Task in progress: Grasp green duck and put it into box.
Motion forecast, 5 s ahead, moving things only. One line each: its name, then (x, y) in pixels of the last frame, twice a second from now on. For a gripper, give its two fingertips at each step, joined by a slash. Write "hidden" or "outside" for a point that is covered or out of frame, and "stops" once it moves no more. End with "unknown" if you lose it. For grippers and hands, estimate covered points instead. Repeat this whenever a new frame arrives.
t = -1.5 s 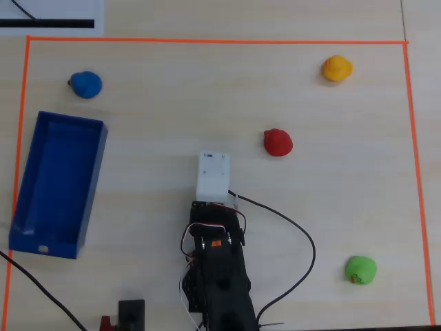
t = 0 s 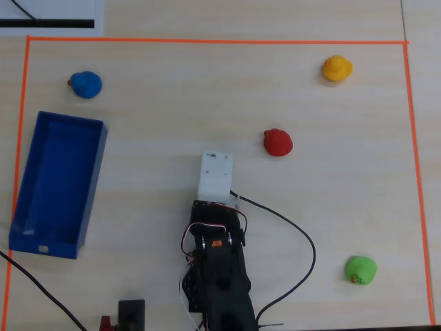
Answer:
gripper: (210, 205)/(210, 205) (238, 185)/(224, 178) (335, 162)/(311, 134) (429, 198)/(415, 162) outside outside (427, 291)/(419, 255) (408, 284)/(398, 249) (396, 286)/(385, 253) (372, 289)/(361, 258) (366, 285)/(355, 255)

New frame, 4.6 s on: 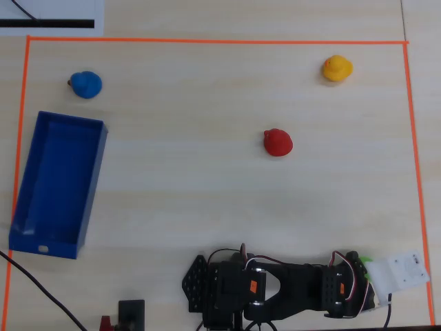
green duck: (361, 270) (361, 270) (361, 270) (365, 264) (355, 242) (317, 201) (210, 149) hidden hidden (38, 203) (38, 203)
gripper: (370, 289)/(358, 258) (367, 283)/(356, 252) (367, 280)/(356, 250) (372, 282)/(361, 253) (366, 280)/(363, 274) (334, 189)/(332, 184) (173, 154)/(169, 150) (81, 158)/(76, 156) (67, 187)/(36, 183) (123, 143)/(122, 143) (197, 163)/(197, 163)

